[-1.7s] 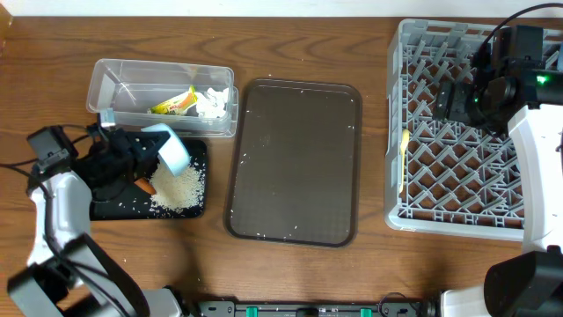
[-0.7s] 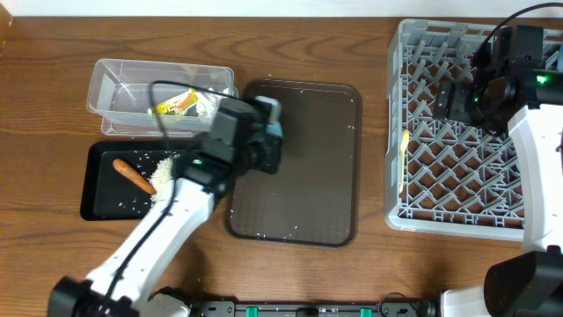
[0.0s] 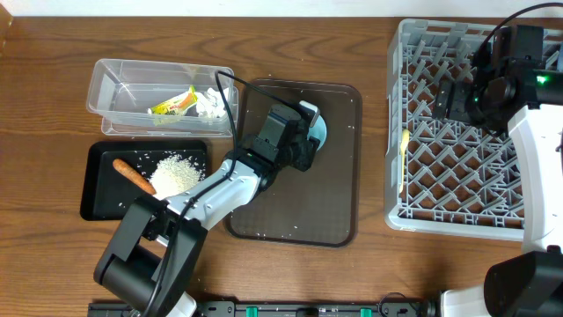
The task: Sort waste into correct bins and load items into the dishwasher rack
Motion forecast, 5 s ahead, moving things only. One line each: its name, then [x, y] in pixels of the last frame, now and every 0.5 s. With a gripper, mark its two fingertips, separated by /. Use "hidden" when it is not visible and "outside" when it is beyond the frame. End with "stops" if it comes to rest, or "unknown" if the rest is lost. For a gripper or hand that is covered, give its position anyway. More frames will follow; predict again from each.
light blue bowl: [301, 129] [301, 129] [301, 129] [303, 130] [309, 130] [351, 109] [445, 56] [534, 74] [520, 82] [507, 85] hidden
robot's left gripper: [301, 134]/[319, 143] [262, 138]/[284, 145] [212, 151]/[237, 151] stops
robot's right gripper: [435, 106]/[480, 116] [394, 86]/[436, 88] [326, 112]/[351, 108] [324, 128]/[339, 126] [332, 126]/[332, 126] [356, 105]/[356, 105] [497, 54]/[497, 54] [545, 74]/[545, 74] [531, 82]/[531, 82] [516, 87]/[516, 87] [502, 103]/[502, 103]

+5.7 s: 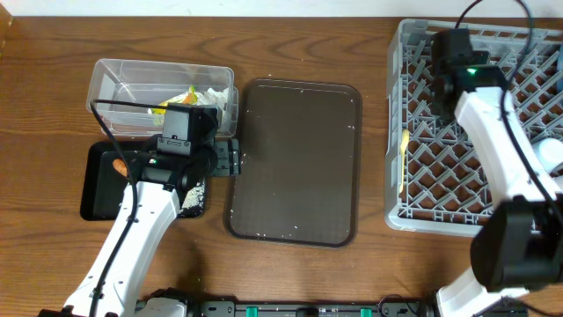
robot's left gripper: [208, 152]/[240, 152] [199, 127]/[239, 128] [175, 152]/[216, 150] [158, 184]/[204, 184] [155, 190]/[201, 191] stops
robot's right gripper: [451, 101]/[488, 105] [416, 90]/[459, 96] [453, 115]/[495, 128] [467, 122]/[518, 135] [449, 173]/[497, 186] [442, 193]/[489, 207] [442, 193]/[489, 207] [444, 194]/[492, 208] [437, 194]/[487, 204] [430, 172]/[478, 175] [429, 170]/[479, 170]

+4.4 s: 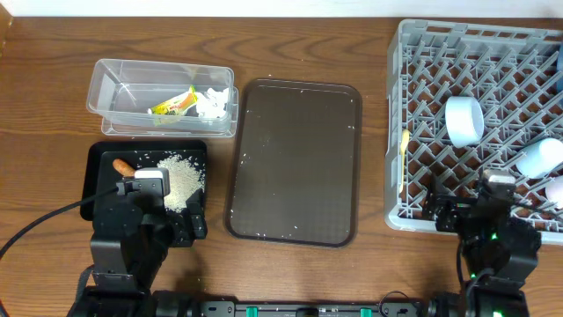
robot's left gripper: [155, 190]/[201, 191] [155, 190]/[201, 191] [155, 190]/[201, 191] [155, 190]/[201, 191] [155, 190]/[201, 191] [155, 190]/[201, 191] [155, 190]/[201, 191] [155, 190]/[201, 191] [154, 191]/[200, 191] [158, 178]/[201, 179] [158, 179]/[202, 180]
robot's right gripper: [431, 173]/[480, 177] [429, 170]/[478, 171] [426, 173]/[476, 173] [416, 177]/[464, 175] stops

